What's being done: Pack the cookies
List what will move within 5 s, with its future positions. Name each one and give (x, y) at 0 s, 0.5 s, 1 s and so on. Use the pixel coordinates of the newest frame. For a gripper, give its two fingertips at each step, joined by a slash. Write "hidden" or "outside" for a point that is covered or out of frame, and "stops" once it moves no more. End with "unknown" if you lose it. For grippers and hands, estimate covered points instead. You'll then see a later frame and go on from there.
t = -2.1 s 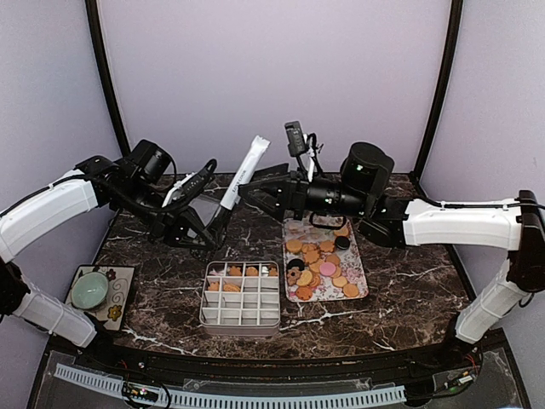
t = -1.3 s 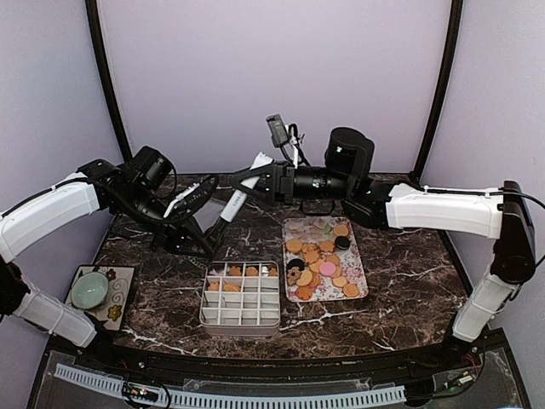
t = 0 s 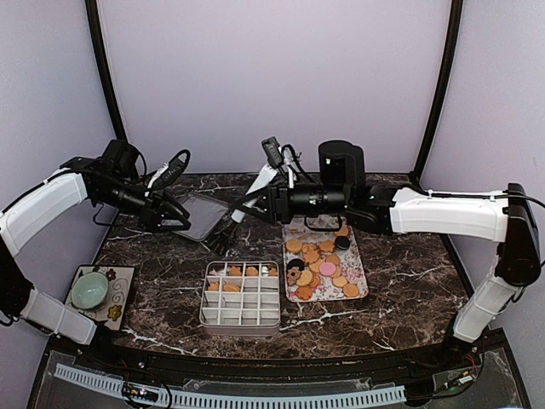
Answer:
white-handled tongs: (241, 210) (240, 233) (239, 244) (239, 248) (273, 247) (322, 242) (344, 242) (339, 242) (334, 242) (331, 240) (330, 237)
robot's left gripper: (189, 217)/(190, 227) (172, 220)/(177, 225) (170, 221)/(176, 226) (170, 221)/(175, 225) (167, 218)/(173, 222) stops
robot's right gripper: (236, 206)/(243, 200) (230, 235)/(239, 227) (230, 246)/(238, 238) (229, 253)/(236, 245) (237, 229)/(246, 220) (313, 234)/(326, 226) (335, 237)/(350, 229) (326, 237)/(340, 231) (324, 237)/(337, 230) (324, 232)/(336, 226) (323, 234)/(338, 226)

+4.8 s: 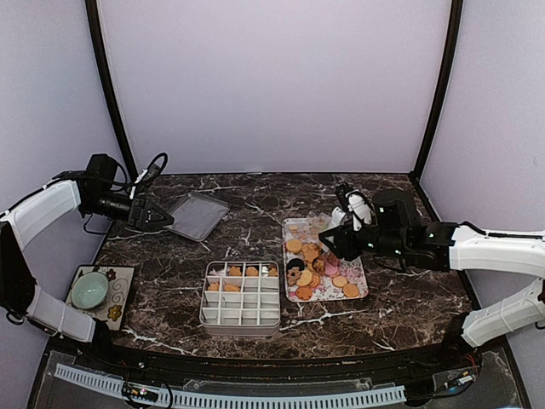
white-handled tongs: (329, 239) (331, 235) (332, 233) (332, 232) (329, 235) (327, 240) (327, 238) (314, 232) (320, 240) stops
robot's right gripper: (321, 236)/(335, 228) (324, 232)/(340, 224) (325, 237)/(338, 230) (326, 223)/(337, 217) (323, 232)/(335, 225) (318, 237)/(330, 230) (324, 233)/(334, 227) (304, 222)/(313, 215) (316, 235)/(326, 228) stops

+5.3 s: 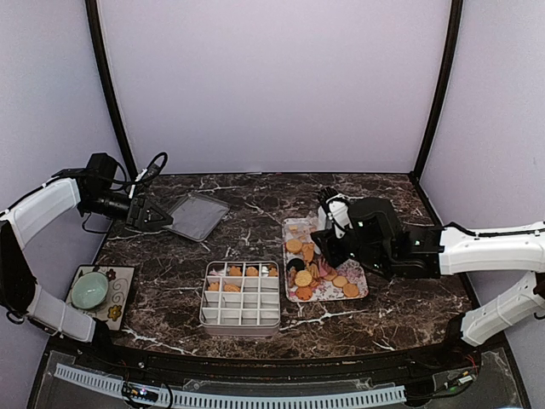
white-handled tongs: (320, 243) (333, 240) (330, 244) (326, 243) (326, 241) (332, 230) (330, 232) (327, 225) (274, 227) (248, 238) (249, 240)
pink round cookie: (324, 269) (325, 268) (326, 270) (326, 270) (326, 270) (327, 266) (326, 262) (322, 255) (264, 268) (245, 277) (249, 279)
robot's right gripper: (313, 235)/(326, 228) (326, 232)/(339, 224) (322, 237)/(335, 230) (317, 237)/(330, 228) (317, 234)/(327, 228) (325, 221)/(335, 216) (324, 225)/(332, 221) (320, 219)/(328, 215) (267, 219)/(274, 214) (239, 232)/(246, 225) (241, 234)/(247, 228)

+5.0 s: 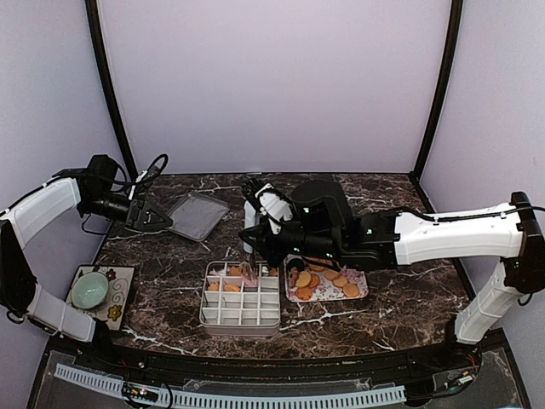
white-handled tongs: (250, 240) (250, 241) (250, 241) (280, 232) (317, 229) (338, 238) (338, 241) (317, 238) (283, 237) (274, 244) (277, 245)
orange round cookie: (332, 273) (332, 273) (332, 273) (332, 273) (332, 273) (332, 273) (331, 273) (310, 272) (278, 272) (272, 279) (271, 280)
robot's right gripper: (241, 235)/(248, 228) (240, 245)/(246, 238) (241, 243)/(249, 235) (257, 228)/(267, 220) (329, 224)/(342, 218) (337, 230)/(350, 224) (333, 232)/(342, 228) (321, 216)/(330, 212) (272, 236)/(281, 229) (265, 239)/(274, 231) (263, 240)/(275, 230)

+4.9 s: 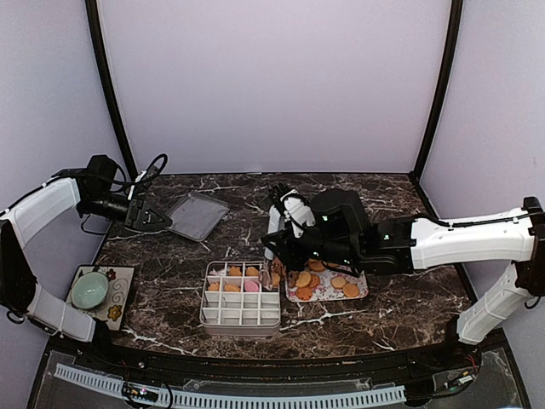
white-handled tongs: (272, 245) (296, 246) (319, 248) (343, 250) (345, 250) (340, 248) (333, 221) (262, 239) (213, 253) (216, 252) (218, 250)
orange round cookie: (338, 282) (339, 282) (339, 282) (340, 282) (341, 282) (338, 281) (321, 256) (260, 275) (215, 291) (212, 296) (209, 300)
robot's right gripper: (263, 240)/(275, 231) (263, 240)/(275, 230) (304, 218)/(315, 211) (336, 242)/(350, 235) (337, 244)/(351, 237) (333, 242)/(344, 236) (327, 216)/(338, 210) (236, 235)/(247, 226) (199, 261)/(208, 251) stops

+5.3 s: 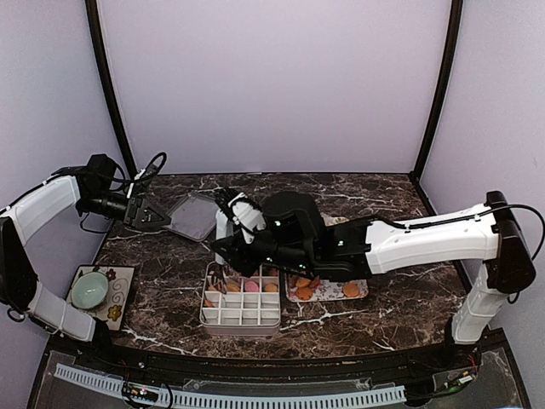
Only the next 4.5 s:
white-handled tongs: (220, 250) (283, 229) (302, 241) (301, 240) (296, 237) (271, 245) (245, 253) (230, 255) (244, 244) (255, 237)
brown flower-shaped cookie: (294, 273) (294, 273) (294, 273) (295, 271) (291, 268) (268, 277) (244, 286) (227, 294) (228, 299) (228, 302)
robot's right gripper: (213, 245)/(225, 233) (286, 223)/(299, 215) (295, 233)/(308, 225) (293, 232)/(301, 228) (294, 221)/(302, 217) (228, 223)/(236, 216) (215, 253)/(222, 246) (218, 256)/(225, 249) (219, 255)/(230, 245) (272, 226)/(284, 218)

